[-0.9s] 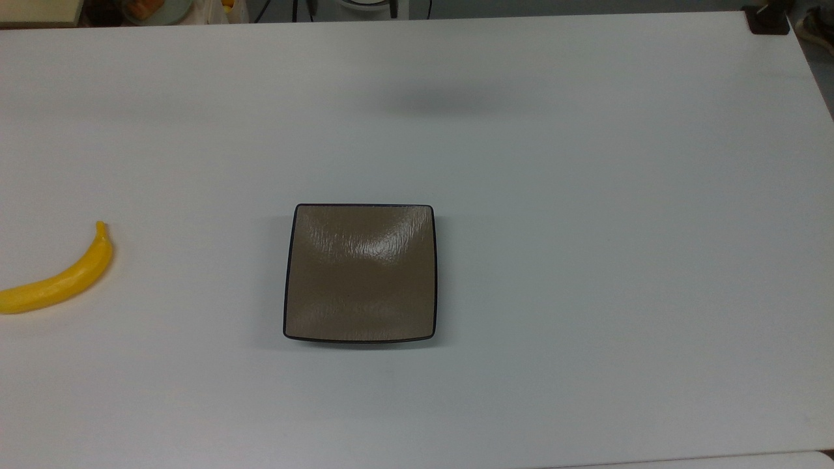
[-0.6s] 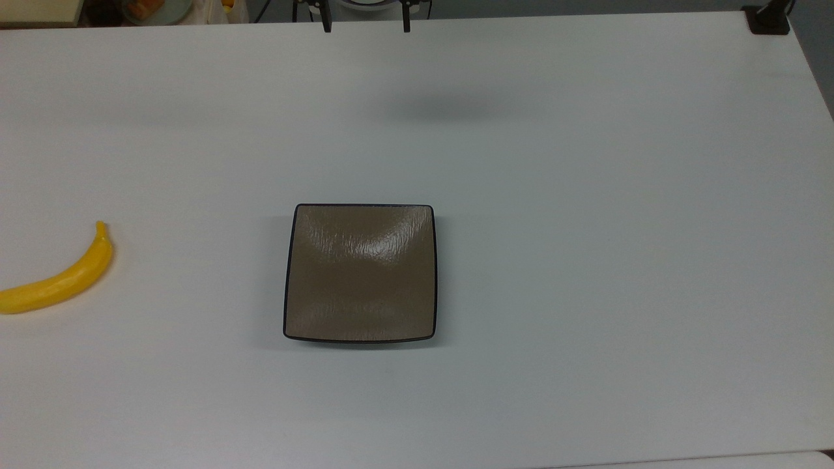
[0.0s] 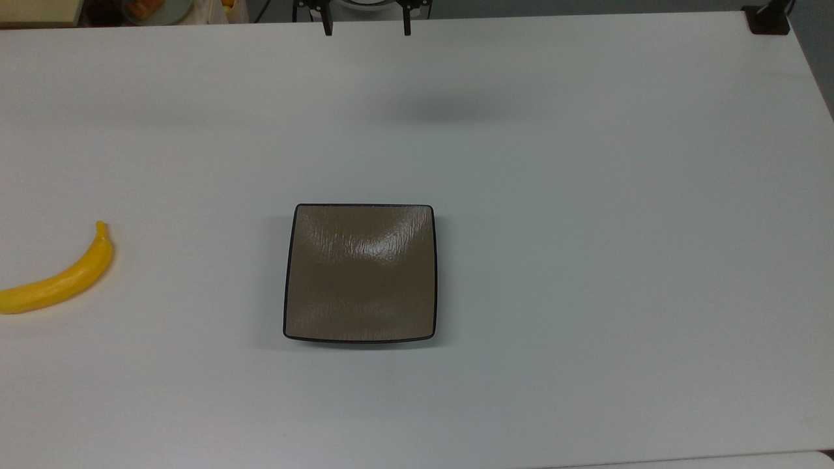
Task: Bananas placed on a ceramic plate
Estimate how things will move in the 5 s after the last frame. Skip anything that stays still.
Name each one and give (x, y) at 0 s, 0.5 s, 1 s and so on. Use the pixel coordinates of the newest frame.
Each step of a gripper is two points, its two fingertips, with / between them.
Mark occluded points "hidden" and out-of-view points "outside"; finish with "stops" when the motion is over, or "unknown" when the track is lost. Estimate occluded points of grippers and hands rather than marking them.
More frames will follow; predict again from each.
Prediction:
gripper: (333, 31)/(405, 30) (329, 53)/(400, 51) (221, 104)/(292, 113) (115, 131)/(176, 157) (33, 159)/(66, 198) (8, 199)/(30, 239) (9, 231)/(28, 270) (27, 244)/(46, 283) (38, 259)/(56, 295) (43, 269)/(57, 296) (45, 278)/(55, 290)

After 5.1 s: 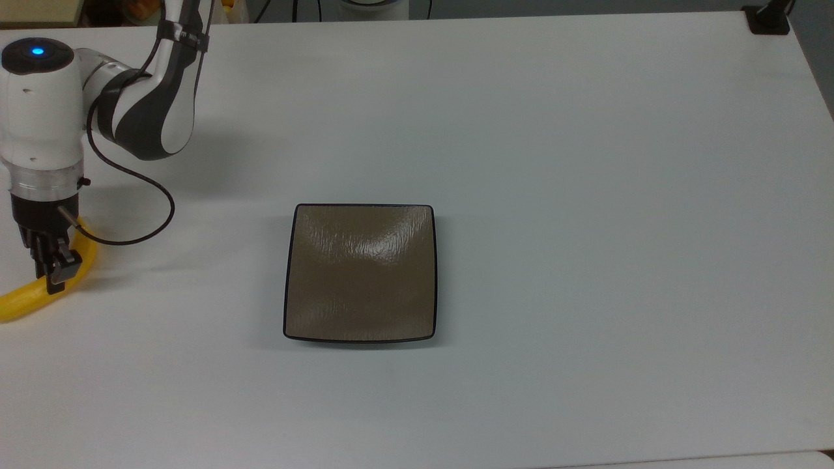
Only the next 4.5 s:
yellow banana: (53, 280) (40, 278) (44, 246) (164, 212) (311, 224) (364, 258) (372, 275) (371, 275) (365, 270) (362, 267)
gripper: (45, 278)/(55, 290) (34, 277)/(44, 290) (24, 249)/(37, 262) (158, 202)/(177, 212) (321, 206)/(342, 213) (361, 251)/(380, 259) (365, 269)/(385, 277) (338, 248)/(391, 269) (326, 77)/(395, 101) outside

